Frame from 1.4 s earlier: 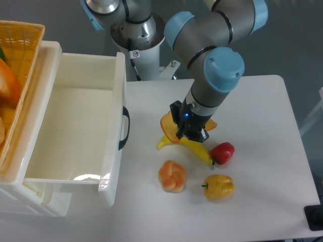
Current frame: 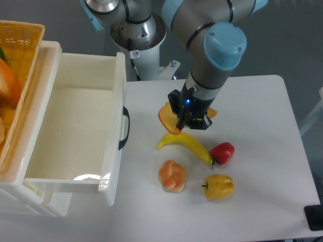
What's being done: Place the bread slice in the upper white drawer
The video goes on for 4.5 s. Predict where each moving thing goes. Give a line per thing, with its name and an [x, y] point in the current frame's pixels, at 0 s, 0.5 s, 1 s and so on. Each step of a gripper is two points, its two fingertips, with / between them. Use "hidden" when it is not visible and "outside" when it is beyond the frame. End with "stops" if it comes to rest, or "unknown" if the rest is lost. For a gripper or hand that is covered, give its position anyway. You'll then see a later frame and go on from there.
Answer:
bread slice: [186, 116] [172, 100] [137, 90] [107, 86] [90, 96] [85, 106] [84, 115] [82, 123] stops
gripper: [182, 127]/[182, 127] [174, 108]/[174, 108] [149, 91]/[149, 91] [110, 94]/[110, 94] [95, 106]/[95, 106] [92, 116]/[92, 116] [93, 122]/[83, 117] [102, 124]/[77, 110] [128, 126]/[95, 108] [159, 134]/[129, 119]

